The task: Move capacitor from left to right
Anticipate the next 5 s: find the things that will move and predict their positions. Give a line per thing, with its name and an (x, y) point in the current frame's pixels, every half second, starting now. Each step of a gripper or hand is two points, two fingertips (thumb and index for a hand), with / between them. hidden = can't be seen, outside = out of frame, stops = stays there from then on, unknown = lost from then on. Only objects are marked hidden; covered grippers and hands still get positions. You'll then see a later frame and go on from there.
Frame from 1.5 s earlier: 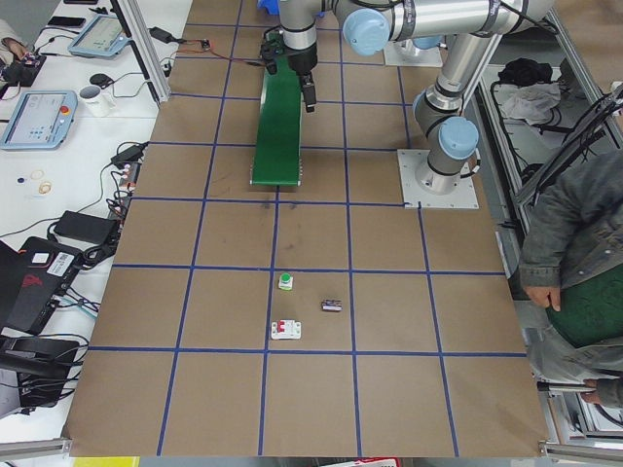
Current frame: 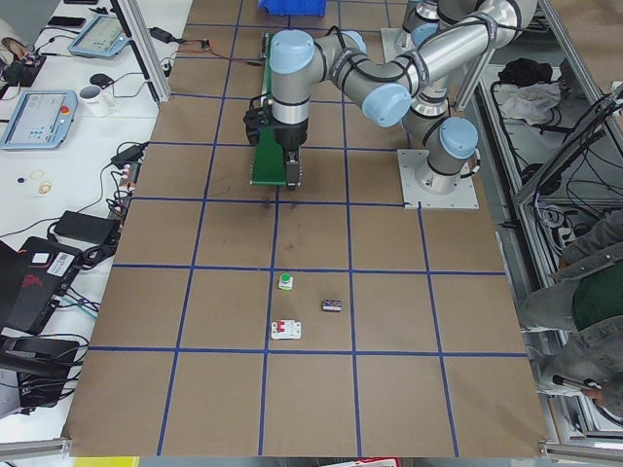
dark cylindrical capacitor: (332, 306) (332, 306) (332, 306) (332, 306) (332, 306) (332, 306) (332, 306) (332, 306) (335, 302) (336, 292) (326, 241)
human hand on the right: (565, 267)/(560, 270) (567, 272)/(561, 276) (570, 278)/(563, 282) stops
robot's left gripper: (291, 189)/(288, 165) (318, 241)/(318, 212) (337, 296)/(338, 266) (332, 310)/(333, 281) (328, 310)/(328, 285) (329, 315)/(329, 290) (330, 316)/(330, 291) (330, 316)/(330, 295) (331, 311)/(330, 301) (335, 303)/(334, 292) (321, 239)/(319, 229)

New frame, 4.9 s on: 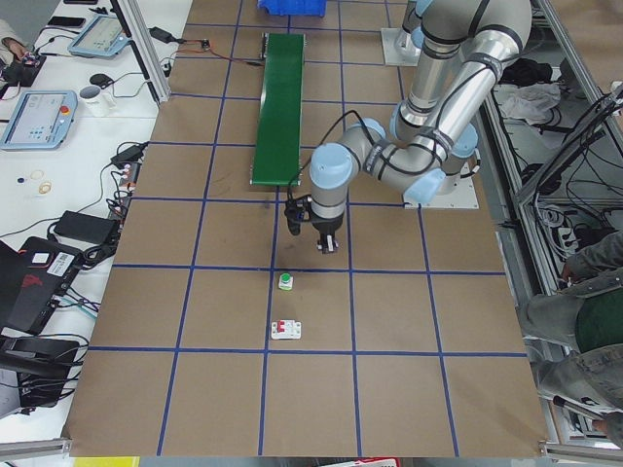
dark cylindrical capacitor: (328, 246) (316, 211) (304, 176) (293, 151) (286, 150) (278, 149) (273, 149) (272, 149) (272, 150) (272, 145) (273, 139)
robot's left gripper: (326, 251)/(324, 241) (299, 186)/(297, 178) (296, 166)/(293, 158) (295, 156)/(293, 149) (288, 158)/(287, 151) (275, 157)/(276, 150) (275, 155)/(276, 148) (273, 155)/(274, 148) (272, 156)/(273, 149) (269, 158)/(271, 145) (260, 147)/(263, 129)

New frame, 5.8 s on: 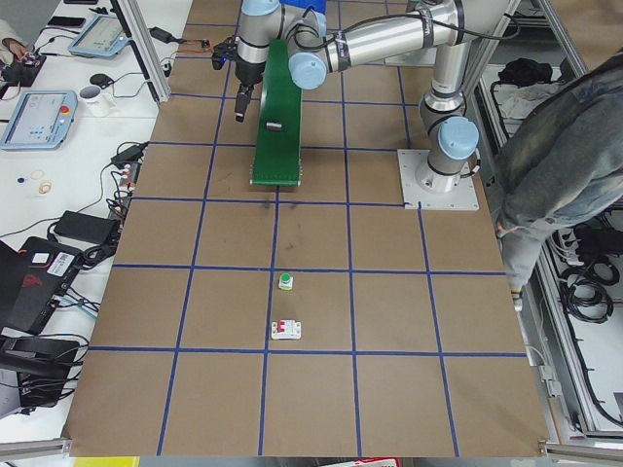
dark cylindrical capacitor: (274, 125) (275, 118) (275, 110) (276, 102) (276, 95) (277, 90) (278, 84) (279, 79) (279, 73) (279, 67) (279, 63)
robot's left gripper: (240, 122)/(246, 105) (246, 115)/(250, 100) (256, 107)/(258, 90) (267, 101)/(268, 81) (280, 106)/(281, 86) (283, 110)/(284, 91) (292, 110)/(292, 91) stops
robot's right gripper: outside (293, 15)/(293, 2) (286, 30)/(287, 19) (282, 39)/(284, 29) (282, 45)/(284, 35) (281, 48)/(283, 40) (285, 51)/(287, 43) stops

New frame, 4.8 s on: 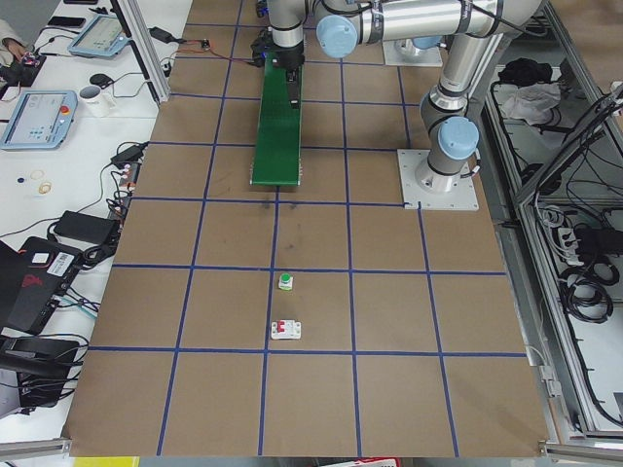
robot's right gripper: (285, 54)/(287, 46) (281, 55)/(283, 48) (281, 58)/(283, 51) (286, 53)/(287, 50) (282, 26)/(283, 21) outside outside outside outside outside outside

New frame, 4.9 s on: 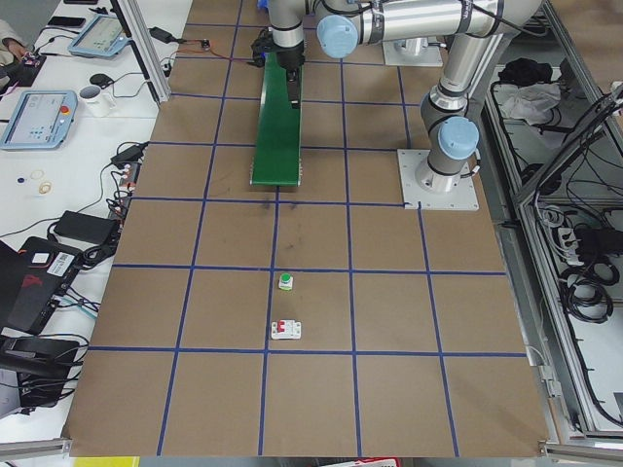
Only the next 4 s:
human hand on the right: outside outside outside outside outside (505, 56)/(497, 58) (507, 67)/(499, 70) (503, 73)/(495, 74) (499, 78)/(492, 79)

